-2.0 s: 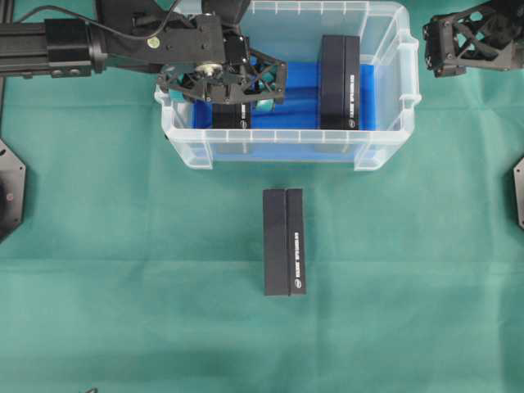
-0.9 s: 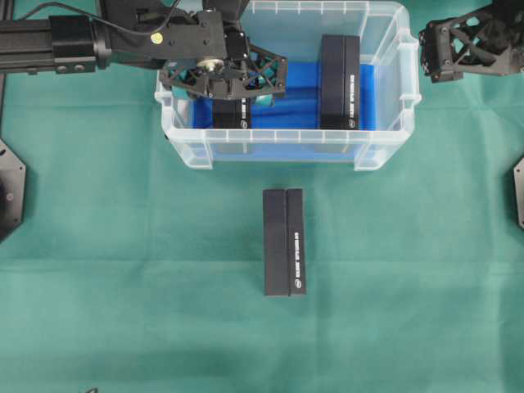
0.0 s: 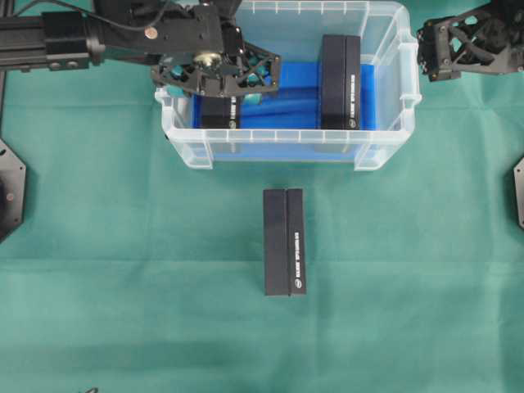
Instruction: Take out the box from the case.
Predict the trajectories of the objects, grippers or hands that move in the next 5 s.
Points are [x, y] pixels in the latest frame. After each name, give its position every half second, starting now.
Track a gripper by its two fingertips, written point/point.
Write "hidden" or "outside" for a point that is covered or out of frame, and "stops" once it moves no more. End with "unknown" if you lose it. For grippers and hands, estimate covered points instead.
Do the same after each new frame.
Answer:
black box: [222, 88] [229, 75] [221, 54] [215, 47] [215, 46] [215, 44] [214, 45] [212, 103] [203, 162] [199, 185] [195, 208]
robot's left gripper: [206, 83]/[241, 87] [213, 60]/[252, 63] [197, 27]/[242, 28] [191, 20]/[237, 21] [190, 19]/[236, 19] [190, 17]/[237, 18] [190, 20]/[236, 21] [192, 80]/[239, 83] [177, 145]/[224, 148] [167, 187]/[216, 189] [165, 187]/[213, 190]

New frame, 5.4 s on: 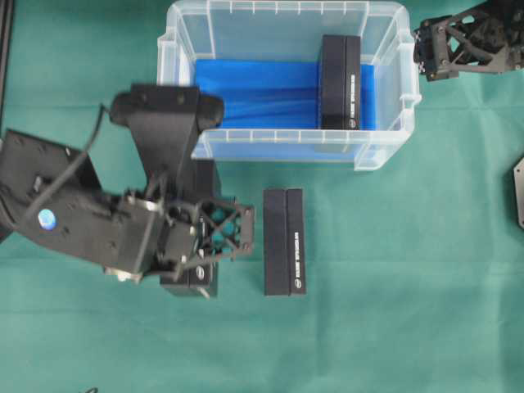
black box: [192, 226] [191, 244] [192, 246] [199, 249] stops
robot's left gripper: [165, 219]/[209, 221] [166, 240]/[203, 241] [168, 242]/[204, 244] [171, 240]/[220, 243] [167, 240]/[224, 242] [166, 232]/[228, 231] [145, 195]/[220, 195] [125, 198]/[199, 200] [47, 196]/[118, 197] [14, 183]/[86, 183] [8, 114]/[81, 116]
robot's right gripper: [413, 48]/[471, 46] [415, 48]/[473, 46] [416, 49]/[474, 47] [415, 50]/[473, 48] [414, 52]/[473, 50] [414, 52]/[472, 50] [414, 51]/[472, 49] [420, 53]/[479, 51] [433, 54]/[493, 52] stops

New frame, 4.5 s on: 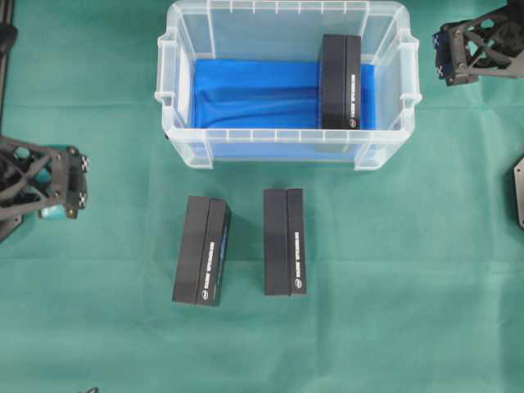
robot's left gripper: [14, 182]/[86, 183] [8, 113]/[81, 115] outside/[65, 46] outside/[68, 37] [0, 37]/[72, 39] [0, 38]/[72, 40] outside/[71, 41] [4, 35]/[74, 40] [4, 35]/[75, 40] [7, 34]/[78, 39] [9, 34]/[79, 38]
robot's right gripper: [436, 53]/[497, 52] [436, 53]/[497, 54] [437, 52]/[498, 54] [441, 53]/[502, 55] [427, 54]/[489, 55] [377, 49]/[439, 50] [323, 48]/[385, 48] [318, 49]/[380, 50] [318, 49]/[380, 50] [319, 50]/[380, 51] [317, 61]/[377, 60]

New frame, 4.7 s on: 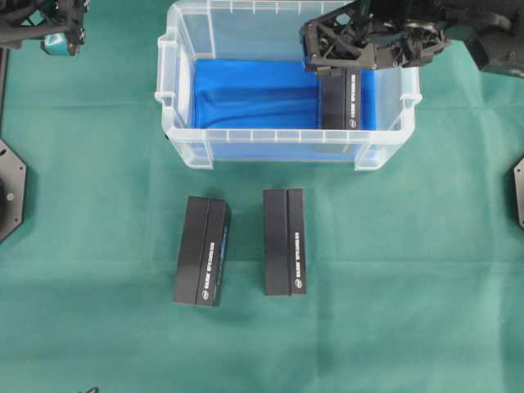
black box: [339, 89] [339, 89] [339, 89] [339, 89] [339, 89] [339, 89] [341, 89] [343, 88] [349, 82] [358, 67] [362, 53]
robot's left gripper: [9, 34]/[79, 38] [10, 33]/[80, 38] [12, 33]/[82, 37] [15, 32]/[84, 37] [15, 32]/[84, 38] [15, 31]/[84, 38] [15, 32]/[84, 38] [15, 32]/[84, 38] [20, 30]/[88, 36] stops
robot's right gripper: [321, 53]/[382, 53] [318, 65]/[377, 64] [317, 70]/[374, 70] [311, 75]/[367, 76] [310, 80]/[365, 80] [314, 77]/[362, 79] [321, 78]/[360, 81] [319, 77]/[358, 80] [330, 67]/[372, 71] [338, 44]/[384, 49] [345, 23]/[394, 28]

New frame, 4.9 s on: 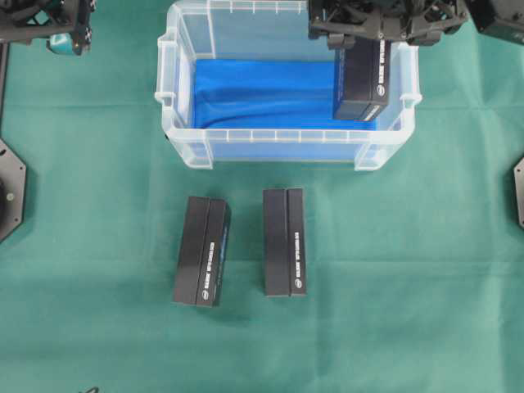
black box: [362, 54] [364, 50] [366, 45] [366, 44] [367, 43] [367, 43] [369, 58] [374, 107] [380, 171] [379, 222] [368, 237]
robot's right gripper: [343, 28]/[391, 32] [348, 15]/[400, 19] [347, 14]/[399, 18] [347, 13]/[399, 17] [347, 12]/[399, 17] [347, 11]/[399, 16] [350, 23]/[403, 26] [344, 75]/[398, 77] [359, 162]/[415, 164] [360, 199]/[416, 201] [346, 219]/[397, 221]

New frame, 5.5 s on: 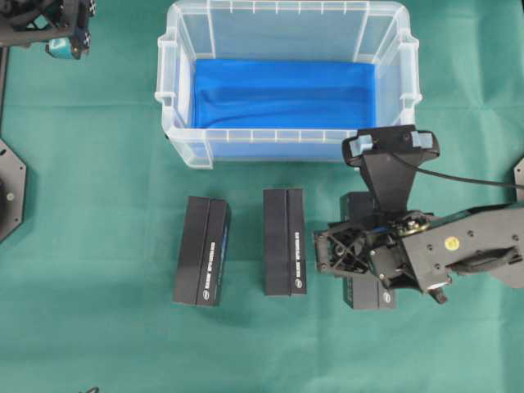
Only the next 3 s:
robot's right gripper: [348, 236]/[394, 237] [352, 237]/[395, 239] [349, 237]/[393, 239] [348, 234]/[406, 236] [348, 232]/[406, 235] [352, 217]/[417, 221] [361, 209]/[430, 212]

